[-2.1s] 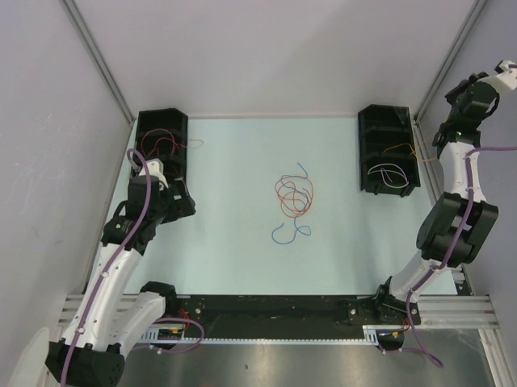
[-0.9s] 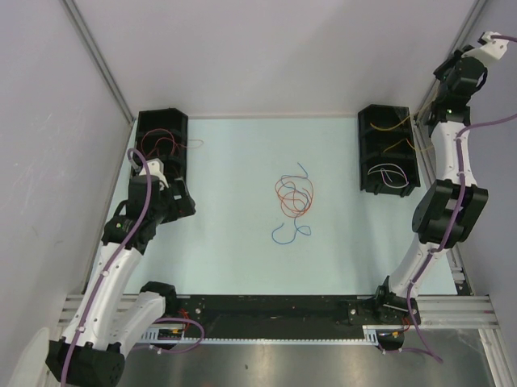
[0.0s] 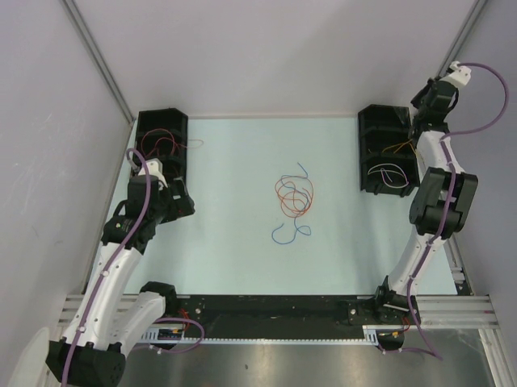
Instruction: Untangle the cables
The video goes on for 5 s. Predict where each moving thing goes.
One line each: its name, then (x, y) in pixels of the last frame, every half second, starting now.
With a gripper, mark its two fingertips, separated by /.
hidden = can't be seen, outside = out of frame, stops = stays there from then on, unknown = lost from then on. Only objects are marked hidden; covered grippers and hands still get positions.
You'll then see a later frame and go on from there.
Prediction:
orange cable: (294, 197) (294, 197) (294, 197) (294, 197) (294, 197) (294, 197) (294, 197) (294, 197) (293, 197) (291, 194) (289, 161)
blue cable: (293, 207) (293, 207) (293, 207) (293, 207) (293, 207) (293, 207) (293, 207) (293, 207) (293, 207) (292, 205) (283, 185)
robot's right gripper: (425, 91)/(425, 91) (389, 101)/(389, 101) (374, 127)/(374, 127) (379, 139)/(385, 144) (375, 124)/(388, 132) (334, 156)/(349, 160) (309, 183)/(323, 186) (303, 195)/(316, 196) (304, 188)/(313, 189) (305, 188)/(305, 188) (301, 138)/(301, 138)

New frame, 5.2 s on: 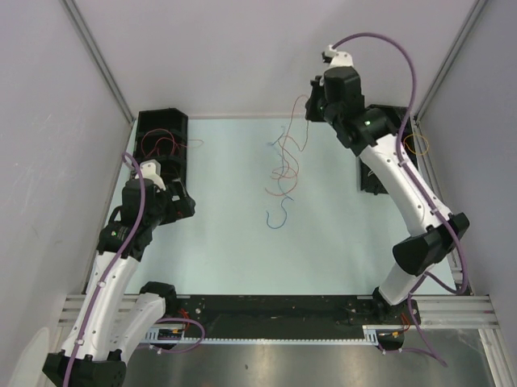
orange cable: (288, 151) (300, 113) (323, 80) (371, 73) (379, 101) (378, 112) stops
robot's left gripper: (165, 209)/(193, 202) (165, 209)/(193, 202) (165, 209)/(193, 202) (166, 209)/(193, 202) (166, 210)/(194, 203) (166, 210)/(193, 203) (165, 210)/(193, 202) (163, 210)/(191, 202) (181, 210)/(208, 206) (243, 201)/(266, 206) (273, 190)/(291, 198)
robot's right gripper: (308, 105)/(308, 105) (326, 46)/(326, 46) (355, 1)/(355, 1) outside (410, 64)/(410, 64) (417, 79)/(417, 79) (390, 78)/(410, 89) (327, 90)/(349, 99) (316, 166)/(338, 171) (341, 180)/(364, 187) (349, 183)/(372, 191)

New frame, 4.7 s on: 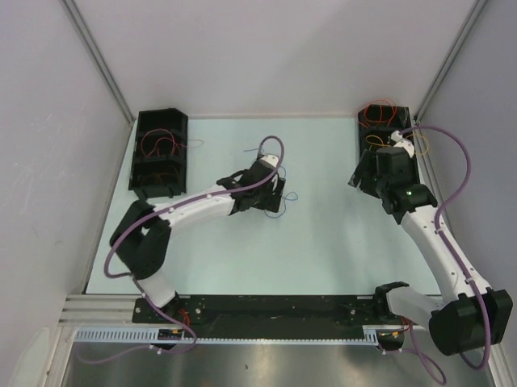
blue cable: (272, 183) (272, 183) (272, 183) (274, 182) (265, 159) (213, 120) (162, 131) (154, 139) (144, 148) (147, 159) (147, 168)
robot's left gripper: (255, 198)/(277, 204) (277, 190)/(293, 198) (288, 193)/(302, 202) (296, 196)/(296, 196) (283, 152)/(283, 152) (213, 73)/(213, 73) (143, 60)/(143, 60) (127, 83)/(127, 83) (132, 103)/(132, 103) (136, 131)/(136, 131) (138, 147)/(138, 147)
robot's right gripper: (353, 177)/(376, 186) (348, 184)/(371, 192) (346, 186)/(368, 193) (345, 188)/(367, 195) (344, 188)/(366, 195) (342, 189)/(363, 196) (340, 191)/(361, 198) stops

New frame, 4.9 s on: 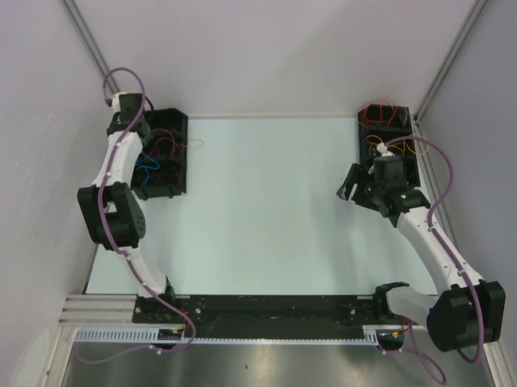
blue cable: (145, 167) (152, 173) (156, 174) stops
robot's left gripper: (136, 143)/(136, 143) (147, 164)/(147, 164) (133, 172)/(153, 155) (118, 149)/(143, 128) (164, 213)/(190, 203) (165, 211)/(192, 203) (189, 210)/(210, 201) (200, 197)/(201, 197) (187, 195)/(187, 195) (178, 195)/(178, 195) (179, 184)/(179, 184)
robot's right gripper: (339, 192)/(359, 199) (339, 193)/(359, 200) (339, 192)/(359, 200) (338, 192)/(358, 199) (310, 197)/(335, 200) (301, 155)/(323, 160) (297, 184)/(311, 188) (333, 190)/(333, 190) (359, 193)/(359, 193) (374, 189)/(374, 189) (354, 183)/(357, 185)

